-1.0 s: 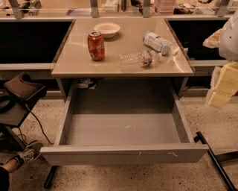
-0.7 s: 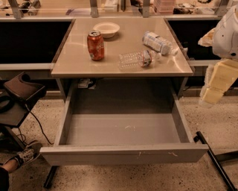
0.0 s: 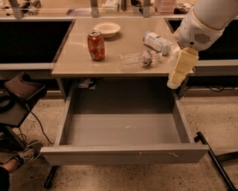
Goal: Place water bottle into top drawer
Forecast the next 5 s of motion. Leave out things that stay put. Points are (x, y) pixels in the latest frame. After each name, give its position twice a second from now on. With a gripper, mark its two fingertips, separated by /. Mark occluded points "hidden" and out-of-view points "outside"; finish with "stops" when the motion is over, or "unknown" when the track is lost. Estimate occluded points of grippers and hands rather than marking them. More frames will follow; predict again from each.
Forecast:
clear water bottle with red label: (139, 60) (139, 60) (139, 60) (139, 60) (139, 60) (139, 60) (139, 60) (138, 59) (141, 61) (142, 69) (136, 90)
robot gripper: (172, 86)/(171, 76) (162, 82)/(161, 71) (151, 77)/(151, 66) (137, 73)/(137, 62) (126, 73)/(125, 61) (127, 75)/(127, 61) (132, 73)/(132, 59) (132, 69)/(132, 61) (132, 69)/(132, 63) (132, 76)/(131, 70) (126, 97)/(125, 90)

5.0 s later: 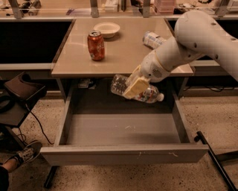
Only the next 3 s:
clear water bottle with red label: (136, 90) (132, 103) (134, 111) (138, 118) (142, 125) (144, 125) (145, 125)
robot gripper: (126, 97)/(125, 90) (122, 109)/(121, 102) (123, 117)/(122, 110) (126, 123)/(126, 116) (130, 128)/(129, 122) (131, 129)/(131, 122) (133, 129)/(132, 122)

